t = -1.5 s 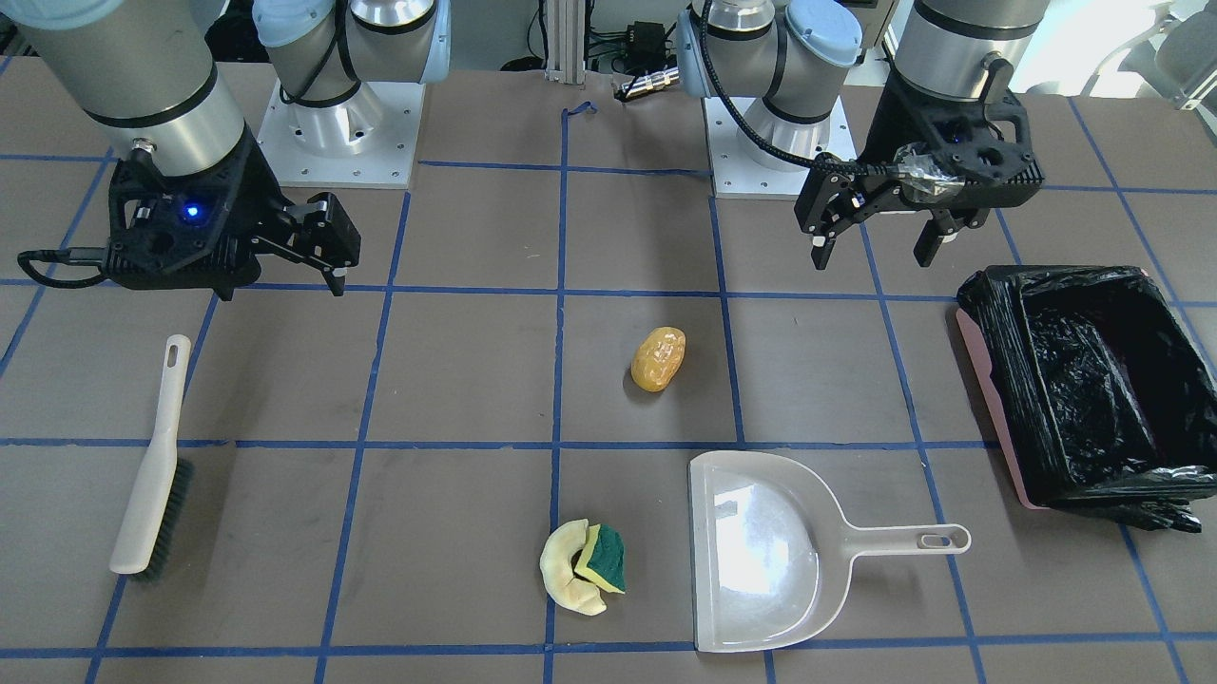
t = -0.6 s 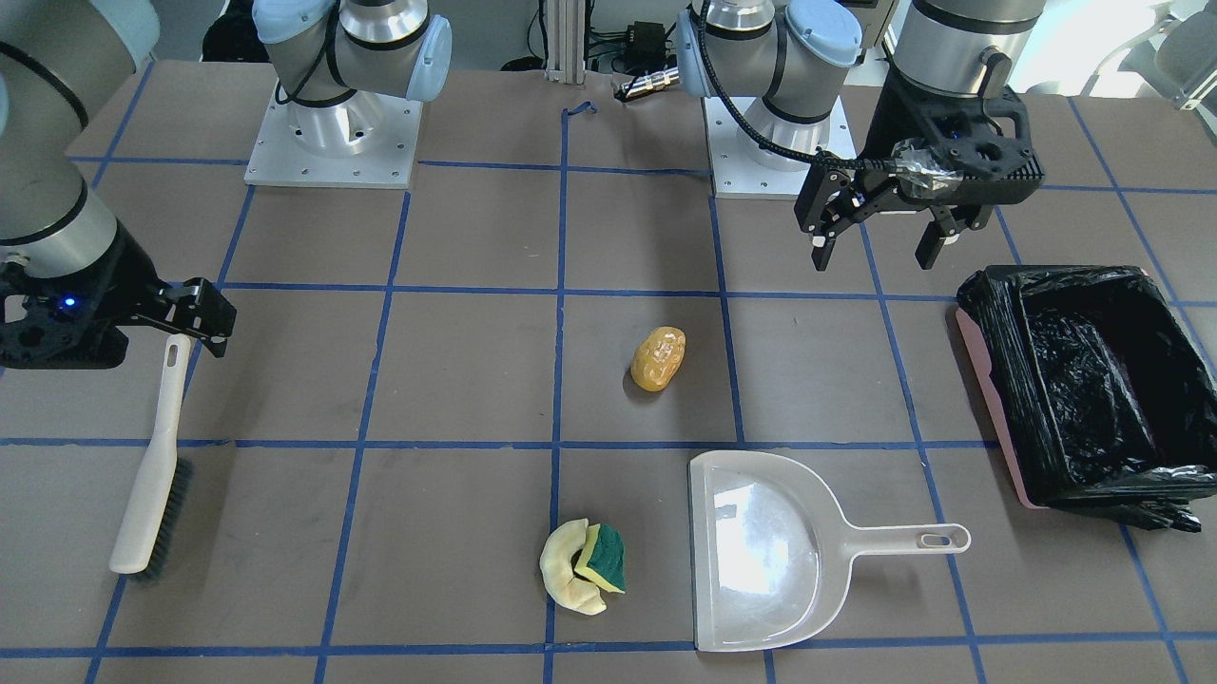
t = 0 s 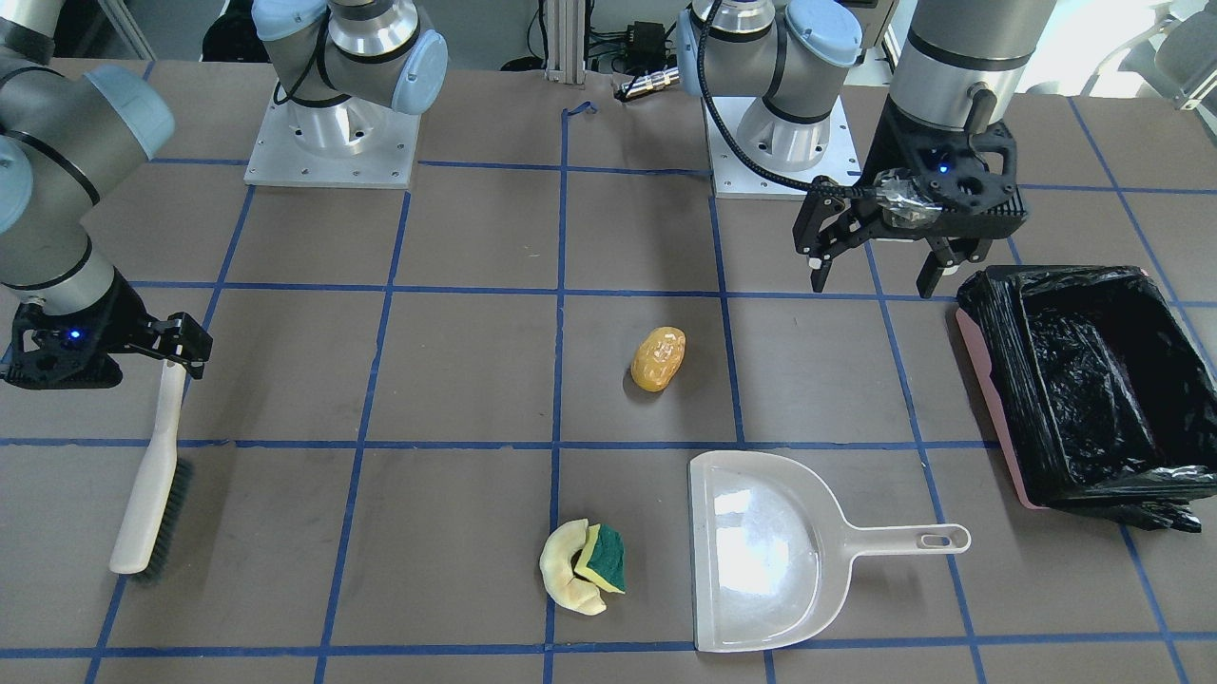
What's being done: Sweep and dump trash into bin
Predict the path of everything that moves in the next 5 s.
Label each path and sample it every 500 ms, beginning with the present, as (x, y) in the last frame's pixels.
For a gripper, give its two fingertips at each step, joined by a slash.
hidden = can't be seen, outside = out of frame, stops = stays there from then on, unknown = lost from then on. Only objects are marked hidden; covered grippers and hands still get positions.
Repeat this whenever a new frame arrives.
white hand brush: (152, 475) (152, 475) (152, 475) (150, 478) (147, 481) (157, 483) (175, 483) (306, 497) (447, 513) (499, 521) (547, 523)
pale yellow curved food piece: (567, 568) (567, 568) (567, 568) (567, 568) (567, 568) (567, 568) (567, 568) (567, 568) (567, 568) (571, 568) (592, 568)
yellow and green sponge: (603, 557) (603, 557) (603, 557) (603, 557) (603, 557) (603, 557) (603, 557) (603, 557) (603, 557) (606, 558) (627, 561)
robot's left gripper: (914, 295)/(817, 289) (885, 342)/(799, 318) (881, 431)/(806, 389) (905, 503)/(868, 432) (917, 558)/(894, 484) (911, 570)/(889, 496) (908, 569)/(888, 501) (899, 554)/(891, 525) stops
robot's right gripper: (198, 373)/(117, 375) (203, 374)/(136, 374) (207, 383)/(146, 384) (194, 387)/(159, 387) (186, 388)/(163, 388) (171, 391)/(148, 391) (224, 367)/(200, 365) (384, 374)/(361, 372) (467, 404)/(445, 404) (518, 424)/(497, 424) (565, 423)/(545, 422)

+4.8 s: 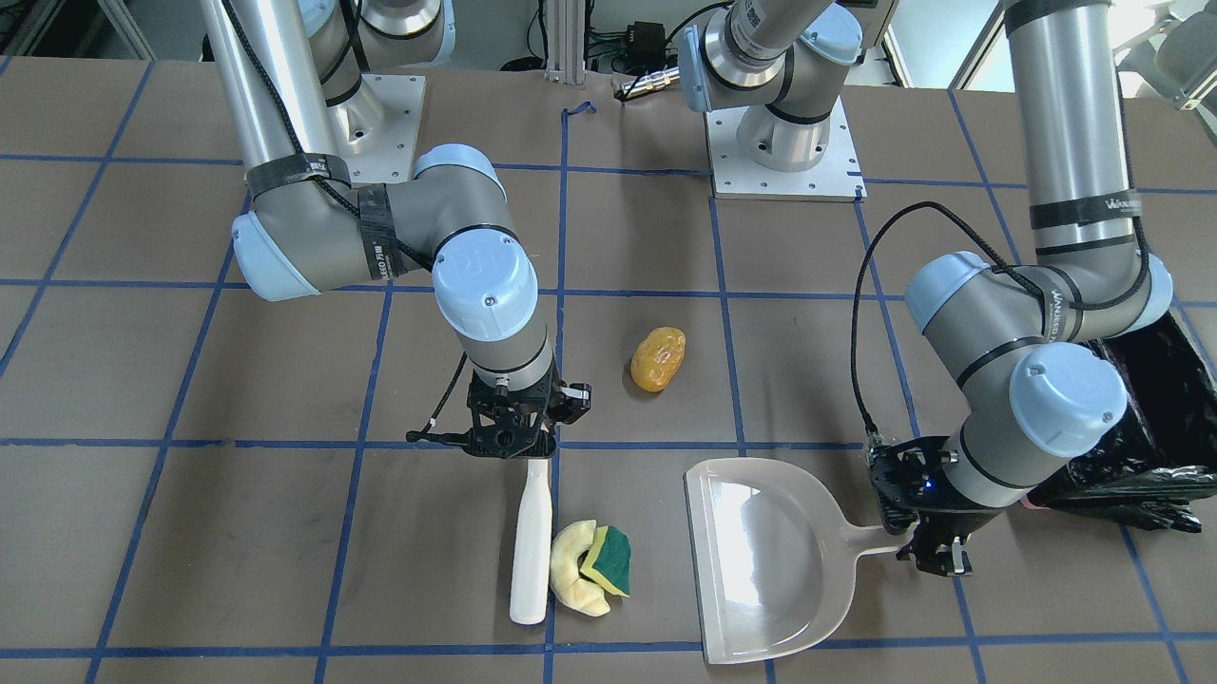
white hand brush: (532, 526) (579, 517) (626, 508) (651, 485) (607, 412) (562, 339) (550, 303) (575, 308) (601, 314) (635, 319) (673, 324)
white dustpan: (785, 557) (785, 556) (784, 555) (784, 541) (788, 482) (791, 423) (789, 384) (779, 367) (769, 351) stops
orange-brown potato: (658, 359) hidden hidden hidden hidden hidden (658, 359) (658, 359) (658, 359) (680, 367) (712, 379)
pale yellow curved food piece: (574, 568) (630, 568) (686, 568) (730, 554) (736, 495) (742, 436) (741, 397) (730, 382) (720, 366) (723, 358) (732, 355)
yellow and green sponge: (608, 559) (668, 565) (728, 571) (775, 562) (780, 505) (785, 447) (782, 408) (769, 391) (757, 374) (760, 366) (770, 363)
robot's left gripper: (899, 556)/(892, 530) (898, 555)/(891, 529) (898, 556)/(890, 530) (897, 554)/(889, 528) (912, 536)/(905, 511) (922, 466)/(916, 442) (888, 380)/(885, 358) (869, 357)/(868, 338) (865, 360)/(863, 341) stops
robot's right gripper: (551, 425)/(531, 425) (619, 424)/(599, 423) (701, 410)/(680, 409) (657, 385)/(636, 384) (586, 310)/(565, 307) (558, 236)/(538, 231) (588, 216)/(570, 212) (601, 234)/(583, 232) (626, 242)/(609, 239) (659, 243)/(642, 241) (718, 253)/(700, 251)

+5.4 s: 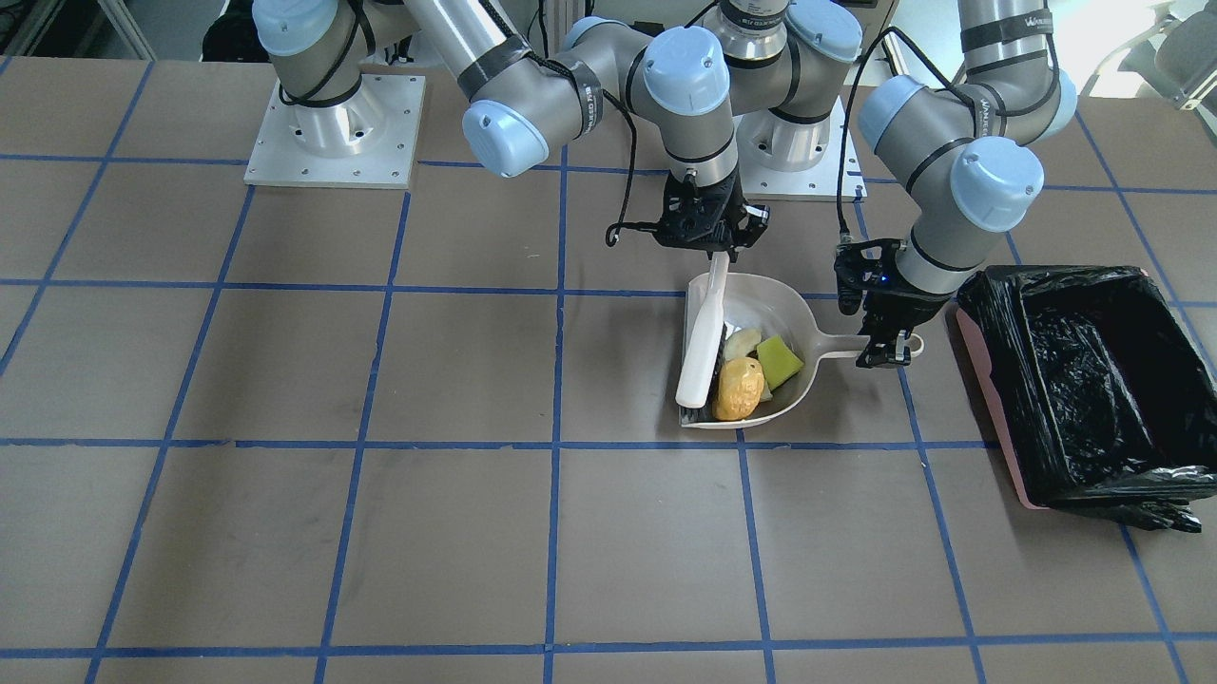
white hand brush: (704, 329) (619, 367) (535, 406) (355, 479) (217, 512) (114, 522) (122, 517) (131, 511) (139, 506) (144, 495) (146, 490)
white dustpan: (761, 350) (757, 359) (754, 368) (792, 387) (888, 364) (1005, 321) (1064, 314) (1123, 307) (1181, 300) (1204, 330) (1173, 392)
orange-brown potato: (738, 388) (737, 397) (736, 406) (793, 426) (910, 408) (1047, 372) (1087, 368) (1128, 364) (1168, 359) (1101, 422) (1071, 447)
pale yellow curved food piece: (740, 352) (735, 360) (731, 369) (771, 387) (870, 364) (990, 321) (1045, 315) (1101, 310) (1157, 304) (1083, 355) (1052, 376)
yellow and green sponge: (778, 361) (776, 370) (774, 378) (816, 389) (911, 362) (1026, 317) (1083, 311) (1141, 305) (1198, 298) (1157, 361) (1140, 392)
robot's left gripper: (859, 365)/(857, 345) (856, 366)/(854, 346) (852, 376)/(848, 356) (899, 398)/(890, 378) (1004, 375)/(988, 354) (1123, 332)/(1106, 311) outside/(1215, 286) outside outside outside outside
robot's right gripper: (730, 257)/(712, 256) (687, 278)/(668, 276) (587, 313)/(568, 311) (403, 374)/(381, 373) (215, 422)/(192, 421) (159, 423)/(136, 421) (167, 413)/(145, 411) (168, 414)/(146, 413) (172, 414)/(143, 413) (172, 414)/(132, 412) (182, 409)/(136, 406)

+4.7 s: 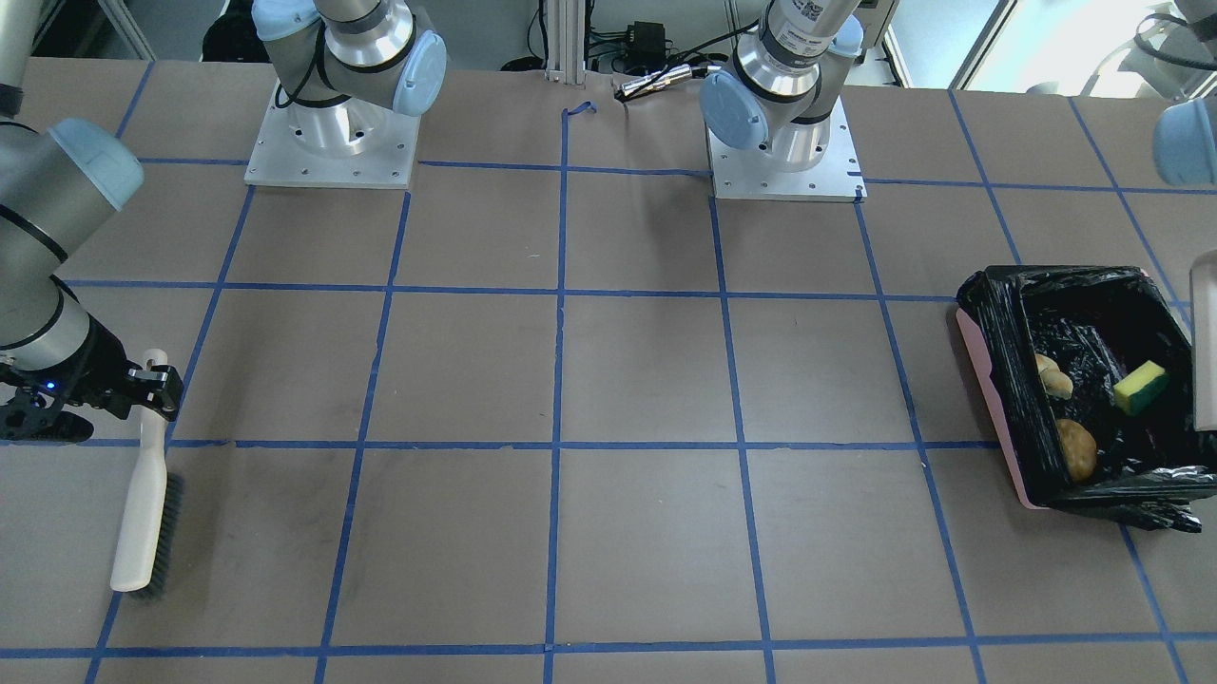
white dustpan: (1213, 342) (1145, 426) (1077, 511) (987, 573) (841, 564) (813, 558) (786, 553) (775, 550) stops
robot's left gripper: outside outside outside (1168, 590)/(1159, 567) (975, 587)/(968, 560) (917, 570)/(910, 543) (897, 569)/(892, 543) (883, 565)/(878, 537) (893, 574)/(873, 503) (871, 482)/(834, 408) (868, 321)/(809, 259)
robot's right gripper: (174, 414)/(128, 412) (188, 405)/(143, 402) (195, 403)/(149, 396) (194, 406)/(143, 395) (151, 400)/(91, 390) (210, 362)/(134, 352) (287, 297)/(199, 288) (300, 287)/(201, 278) stops

